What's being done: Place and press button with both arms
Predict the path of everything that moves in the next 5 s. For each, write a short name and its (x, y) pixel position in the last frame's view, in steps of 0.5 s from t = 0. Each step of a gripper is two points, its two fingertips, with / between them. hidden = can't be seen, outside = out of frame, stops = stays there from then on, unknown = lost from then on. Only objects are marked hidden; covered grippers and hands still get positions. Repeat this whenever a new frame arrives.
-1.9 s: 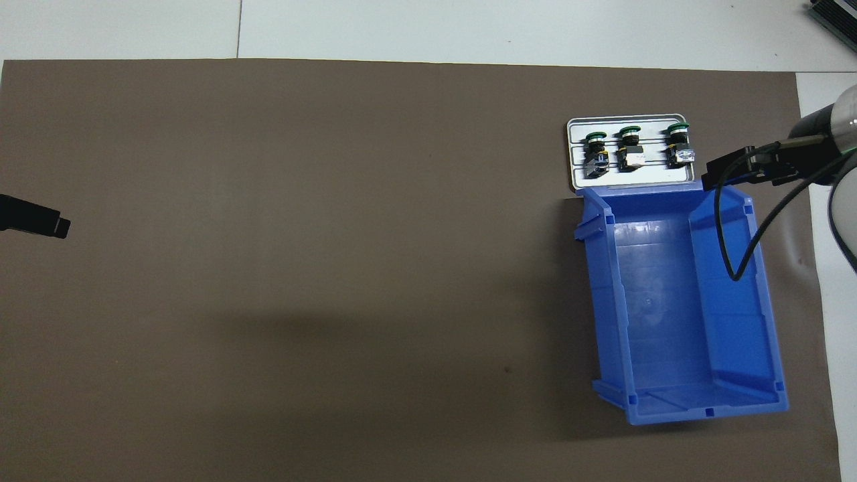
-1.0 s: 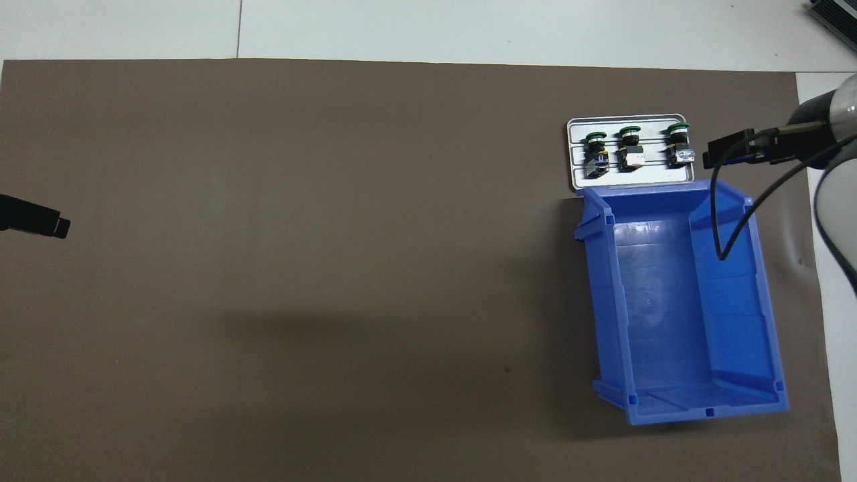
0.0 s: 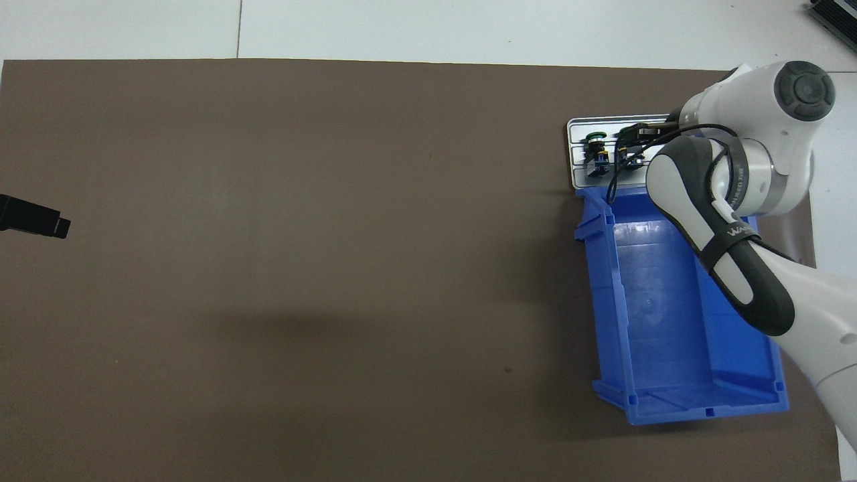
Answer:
green push button: (631, 147) (631, 147) hidden hidden hidden hidden (441, 191) hidden hidden hidden (378, 245)
robot's left gripper: (58, 227)/outside (58, 227)/outside (58, 227)/outside (58, 227)/outside (58, 227)/outside (58, 227)/outside (58, 227)/outside (58, 227)/outside (58, 227)/outside (59, 227)/outside (84, 219)/(13, 197)
robot's right gripper: (668, 141)/(629, 141) (651, 146)/(619, 145) (642, 147)/(623, 146) (657, 140)/(637, 139) (610, 135)/(586, 133) (514, 155)/(493, 143) (431, 213)/(418, 196) (398, 219)/(393, 199) (382, 252)/(378, 232) (409, 235)/(402, 192) (523, 176)/(505, 124)

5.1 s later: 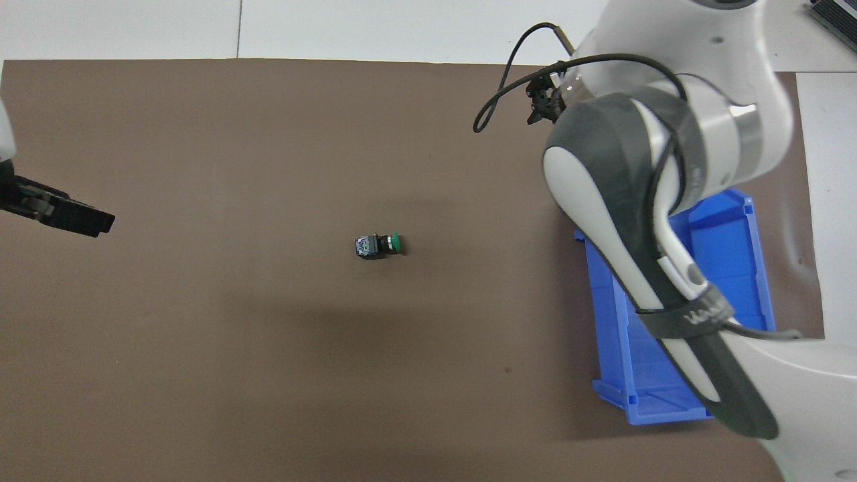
green push button: (378, 245) (378, 245) (378, 245) (378, 245) hidden hidden hidden hidden hidden hidden (326, 207)
robot's left gripper: (103, 221)/(35, 193) (197, 229)/(150, 178) (265, 252)/(247, 190) (330, 259)/(321, 207) (360, 259)/(351, 213) (382, 257)/(373, 215) (388, 256)/(378, 215) (388, 248)/(383, 224) (388, 232)/(384, 217) (355, 216)/(347, 201) (315, 212)/(307, 197)
robot's right gripper: (559, 174)/(533, 123) (708, 167)/(651, 134) (717, 193)/(657, 186) (720, 193)/(656, 195) (730, 188)/(665, 197) stops

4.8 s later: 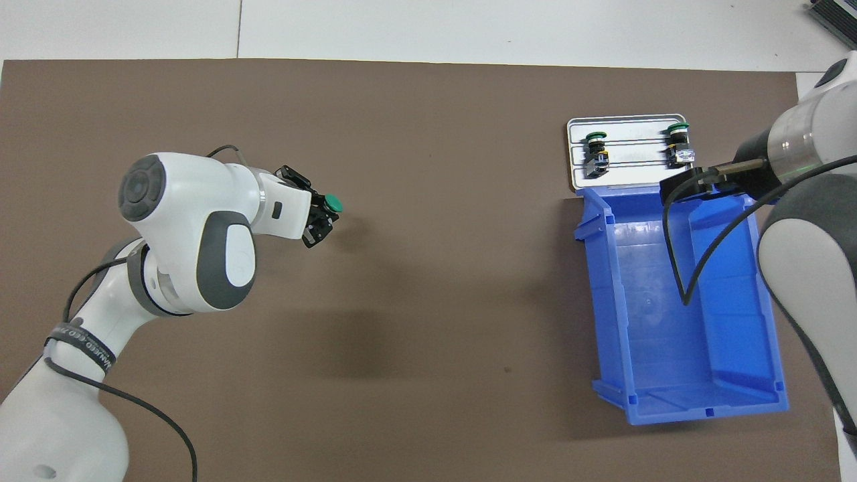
green push button: (328, 209) (322, 205) (317, 202) (335, 210) (342, 231) (343, 244) (335, 237) stops
robot's left gripper: (333, 215)/(325, 200) (313, 216)/(305, 201) (324, 207)/(315, 192) (345, 213)/(336, 199) (353, 242)/(344, 227) (354, 250)/(342, 230) (347, 268)/(325, 230) (319, 266)/(299, 229) (263, 265)/(247, 229) (224, 248)/(205, 217) (190, 227)/(166, 201)

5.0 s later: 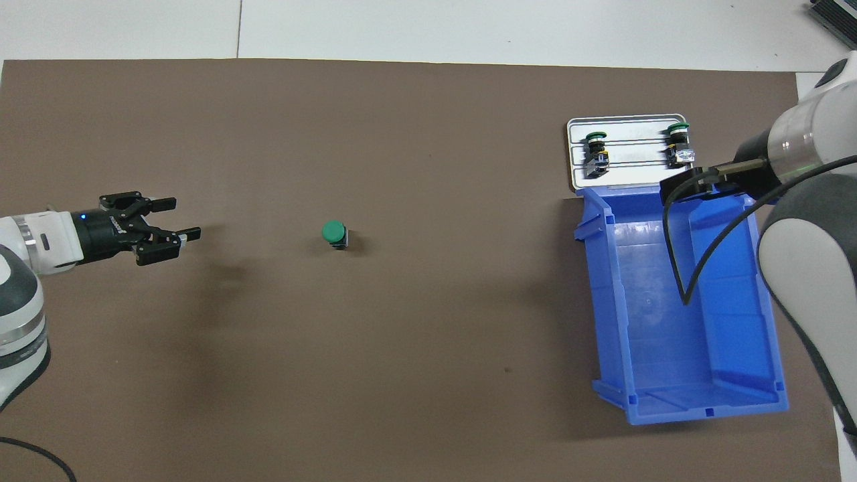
robot's left gripper: (188, 226)/(164, 200) (178, 218)/(144, 195) (163, 217)/(112, 196) (118, 209)/(50, 195) (100, 201)/(24, 194) (94, 234)/(17, 228) (108, 234)/(32, 228) (213, 237)/(160, 229) (262, 227)/(261, 227) (310, 225)/(310, 225) (328, 228)/(328, 228)
robot's right gripper: (732, 188)/(667, 197) (741, 188)/(675, 196) (791, 189)/(724, 190) (799, 191)/(732, 188) (799, 191)/(732, 188) (799, 191)/(732, 188) (799, 193)/(732, 187) (786, 192)/(719, 188) stops

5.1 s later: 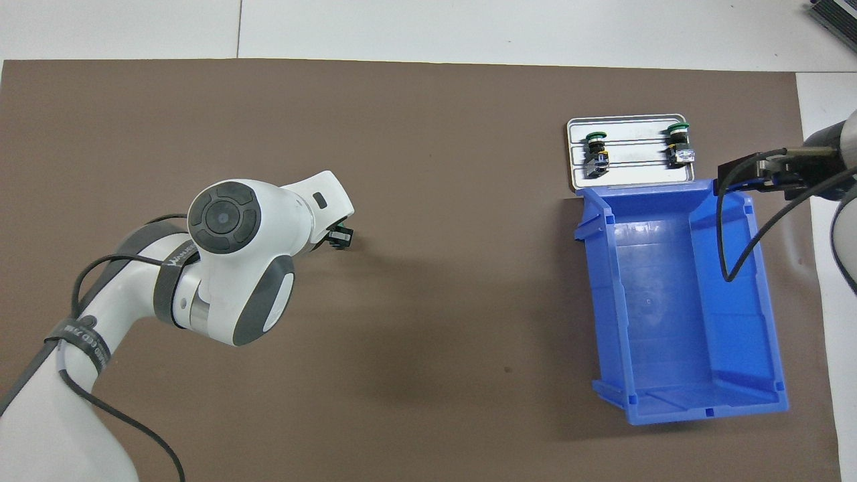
robot's left gripper: (330, 228)/(329, 228) (329, 228)/(329, 227) (306, 236)/(276, 230) (247, 229)/(192, 222) (141, 202)/(77, 201) (55, 188)/outside (64, 214)/outside (60, 223)/outside stops
robot's right gripper: (786, 192)/(719, 188) (786, 192)/(719, 188) (786, 192)/(719, 188) (786, 192)/(719, 188) (786, 192)/(719, 188) (786, 192)/(719, 188) (786, 192)/(719, 188) (786, 192)/(719, 188) (786, 192)/(719, 188) (741, 193)/(674, 193) (658, 202)/(591, 200)

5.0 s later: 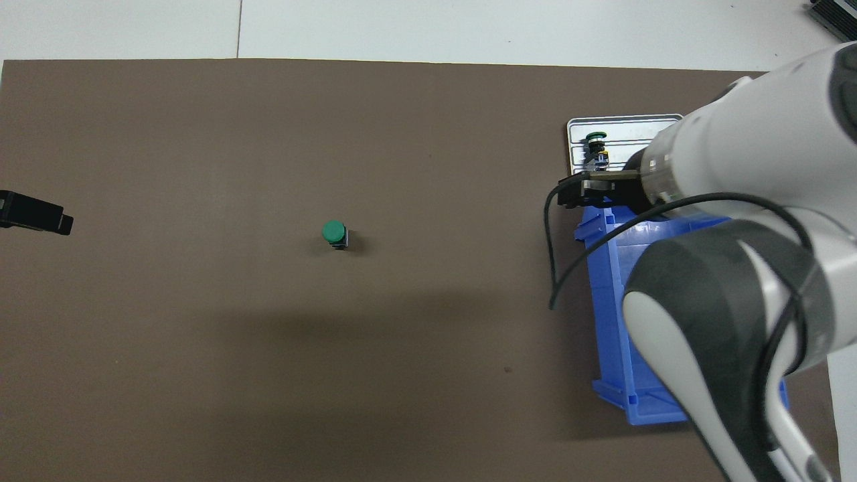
robot's right gripper: (650, 202)/(584, 200) (536, 180)/(475, 174) (447, 171)/(395, 158) (378, 205)/(335, 196) (353, 210)/(310, 203) (357, 214)/(315, 211) (353, 224)/(312, 222) (359, 233)/(321, 232) stops

